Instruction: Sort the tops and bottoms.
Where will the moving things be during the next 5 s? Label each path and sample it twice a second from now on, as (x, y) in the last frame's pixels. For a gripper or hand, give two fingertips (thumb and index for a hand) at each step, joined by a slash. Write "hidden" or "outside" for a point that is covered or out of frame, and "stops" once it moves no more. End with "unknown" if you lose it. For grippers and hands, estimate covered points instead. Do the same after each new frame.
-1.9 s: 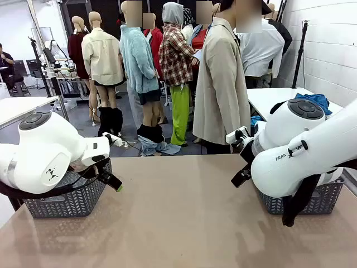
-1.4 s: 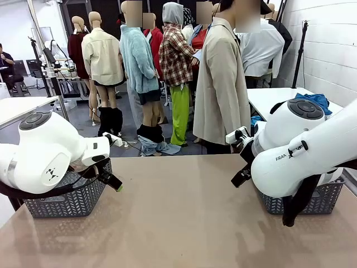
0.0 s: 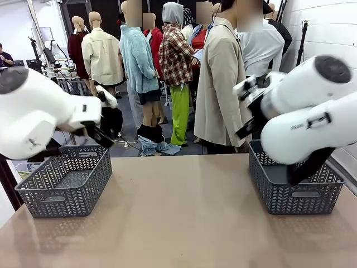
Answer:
translucent white plastic basket: hidden (301, 116) (275, 118) (249, 120) (206, 128) (182, 143) (175, 146) (174, 155) (175, 165) (173, 158) (170, 139)
large bright blue garment: hidden (311, 105) (277, 106) (243, 108) (195, 115) (171, 136) (165, 151) (169, 158) (174, 165) stops
bunched bright blue garment: hidden (311, 103) (276, 104) (240, 104) (192, 111) (166, 134) (155, 163) (149, 173) (144, 178) stops
navy garment: hidden hidden hidden hidden (215, 121) (192, 151) (181, 157) hidden hidden hidden hidden
black garment: hidden (290, 107) (273, 108) (256, 109) (219, 116) (196, 134) (185, 157) (183, 174) (182, 189) (182, 195) (182, 195)
hand on the left: (247, 147)/(243, 154) (308, 116)/(310, 120) (269, 116)/(268, 122) (229, 116)/(227, 123) (178, 117)/(175, 129) (152, 135)/(148, 142) (140, 145)/(139, 153) (136, 158)/(134, 164) (135, 174)/(130, 175) (136, 164)/(130, 165) (139, 138)/(134, 141)
hand on the right: outside (282, 96)/(282, 100) (272, 99)/(273, 104) (263, 101)/(265, 107) (234, 112)/(237, 123) (215, 135)/(218, 142) (211, 139)/(213, 151) (213, 154)/(216, 162) (215, 172)/(219, 176) (212, 163)/(216, 167) (203, 136)/(207, 144)
robot's left gripper: (114, 147)/(98, 132) (54, 128)/(32, 114) outside stops
robot's right gripper: (257, 124)/(238, 138) (342, 95)/(313, 107) outside stops

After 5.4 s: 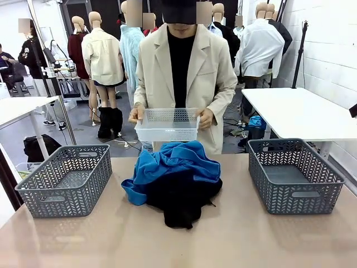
translucent white plastic basket: (167, 125) (177, 125) (177, 127) (202, 121) (246, 112) (290, 114) (297, 118) stops
hand on the left: (141, 118)/(137, 122) (148, 118)/(144, 123) (148, 119)/(144, 124) (185, 115)/(181, 121) (247, 109)/(244, 116) (307, 112)/(303, 118) (313, 118)/(310, 124) (248, 131)/(245, 137) (183, 143)/(180, 149) (146, 151)/(142, 157) (148, 151)/(145, 157)
hand on the right: (197, 114)/(200, 126) (207, 115)/(209, 127) (207, 116)/(210, 128) (225, 110)/(229, 118) (258, 100)/(263, 103) (279, 101)/(285, 103) (286, 104)/(291, 105) (258, 123)/(263, 126) (230, 143)/(234, 147) (214, 155)/(217, 160) (215, 155)/(218, 160)
robot's left gripper: outside outside outside outside outside outside outside outside outside (6, 126)/outside (97, 120)/(83, 106)

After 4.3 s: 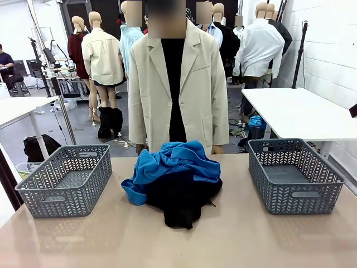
large bright blue garment: (176, 163) (176, 163) (176, 163) (176, 163) (176, 163) (176, 163) (176, 163) (176, 163) (177, 163) (177, 161) (164, 130)
hand on the left: (144, 151)/(141, 157) (147, 151)/(144, 157) (150, 151)/(147, 157) (152, 151)/(148, 157) (152, 151)/(149, 157) outside outside outside outside outside outside
robot's left gripper: outside (55, 116)/(35, 104) (139, 138)/(131, 124) (139, 137)/(132, 123) (156, 151)/(150, 138) (176, 155)/(172, 142) (180, 160)/(177, 147) (182, 160)/(180, 151) (182, 157)/(182, 155) (180, 149)/(180, 148) (174, 99)/(173, 98)

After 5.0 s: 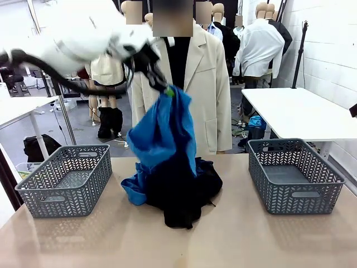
large bright blue garment: (164, 130) (170, 100) (176, 70) (178, 62) (179, 63) (179, 63) (179, 63) (178, 63) (154, 49) (81, 65) (49, 87)
hand on the left: outside outside (149, 155)/(145, 160) (149, 154)/(146, 159) (115, 138)/(108, 143) (90, 128)/(79, 132) (87, 127)/(74, 130) (88, 125)/(75, 129) (89, 122)/(77, 125) (89, 121)/(78, 124) outside
robot's left gripper: (174, 99)/(173, 98) (176, 30)/(175, 29) outside outside outside outside outside outside outside outside (28, 20)/(26, 18)

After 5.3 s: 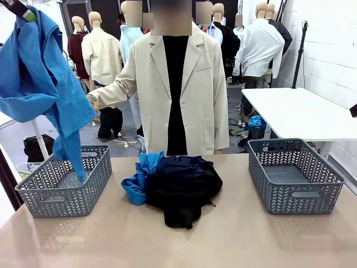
large bright blue garment: (43, 88) (46, 98) (42, 111) (38, 125) (35, 138) (52, 150) (69, 161) (67, 169) (66, 175) stops
robot's left gripper: (35, 21)/(34, 19) (25, 31)/(24, 29) (25, 55)/(23, 54) (22, 93)/(20, 92) (25, 92)/(23, 91) (58, 112)/(57, 111) (64, 135)/(62, 135) (54, 167)/(53, 167) (53, 157)/(48, 155) (39, 138)/(31, 132) (37, 134)/(28, 127)

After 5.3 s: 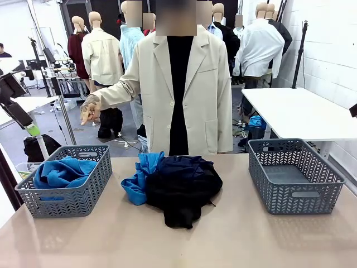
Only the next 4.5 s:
hand on the left: (93, 119)/(81, 125) (95, 122)/(85, 128) (130, 145)/(126, 151) (146, 153)/(142, 159) (148, 154)/(145, 160) stops
robot's left gripper: (37, 135)/(29, 128) outside outside stops
robot's right gripper: outside outside/(349, 113) (285, 96)/(263, 106) (229, 135)/(215, 148) (214, 153)/(203, 168) (217, 149)/(206, 164) (195, 167)/(185, 180) (188, 164)/(181, 179) (186, 159)/(179, 175) (186, 166)/(181, 177)

